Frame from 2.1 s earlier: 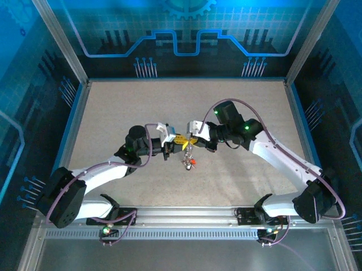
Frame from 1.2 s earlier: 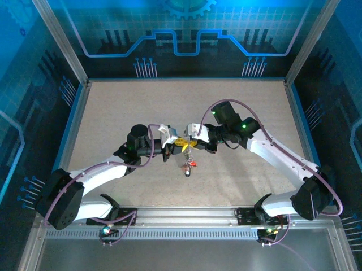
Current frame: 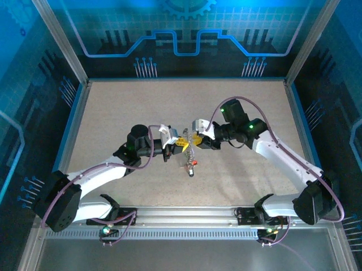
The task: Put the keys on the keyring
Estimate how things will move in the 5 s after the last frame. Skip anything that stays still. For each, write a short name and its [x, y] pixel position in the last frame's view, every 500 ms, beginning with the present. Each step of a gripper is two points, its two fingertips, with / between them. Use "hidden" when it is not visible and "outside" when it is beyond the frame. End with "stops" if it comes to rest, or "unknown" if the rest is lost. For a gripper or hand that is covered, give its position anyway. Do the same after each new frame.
metal keyring plate with tagged keys: [189, 150] [189, 148] [189, 149] [189, 149] [189, 147] [189, 148] [188, 150] [189, 149] [189, 143] [189, 136] [186, 132]
robot's left gripper: [188, 144]/[188, 144] [188, 141]/[188, 141] [188, 143]/[188, 143] [188, 141]/[188, 142] [188, 141]/[188, 141] [188, 140]/[188, 141] [187, 142]/[188, 143] [186, 143]/[186, 143] [180, 133]/[185, 141] [153, 128]/[170, 136] [130, 130]/[151, 130]
robot's right gripper: [194, 143]/[194, 139] [195, 144]/[195, 139] [195, 148]/[195, 142] [192, 154]/[193, 144] [190, 147]/[191, 144] [195, 146]/[195, 145] [196, 139]/[196, 139] [194, 136]/[194, 136] [199, 119]/[199, 119] [199, 112]/[199, 111] [195, 113]/[195, 113]

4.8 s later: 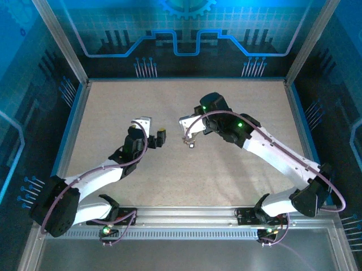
metal keyring plate with tagged keys: [190, 133] [181, 131] [172, 129] [162, 128] [165, 128] [168, 136] [173, 139] [177, 141] [180, 143] stops
robot's left gripper: [141, 126]/[161, 129] [119, 135]/[138, 129] [115, 140]/[134, 132] [117, 144]/[135, 136] [119, 148]/[136, 139] [124, 145]/[140, 138] [135, 143]/[151, 138] [130, 142]/[147, 137] [128, 143]/[145, 138] [119, 125]/[139, 122] [122, 132]/[143, 134]
robot's right gripper: [198, 112]/[198, 112] [184, 117]/[184, 116] [166, 115]/[166, 115] [168, 114]/[168, 114] [172, 113]/[172, 113] [181, 129]/[181, 129] [190, 133]/[190, 132] [203, 143]/[203, 142] [211, 147]/[210, 142] [213, 119]/[226, 99] [228, 131]/[248, 124]

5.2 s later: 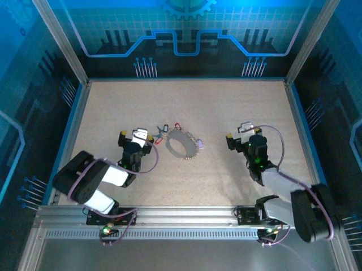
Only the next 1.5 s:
robot's left gripper: [126, 132]/[146, 136] [114, 124]/[135, 125] stops

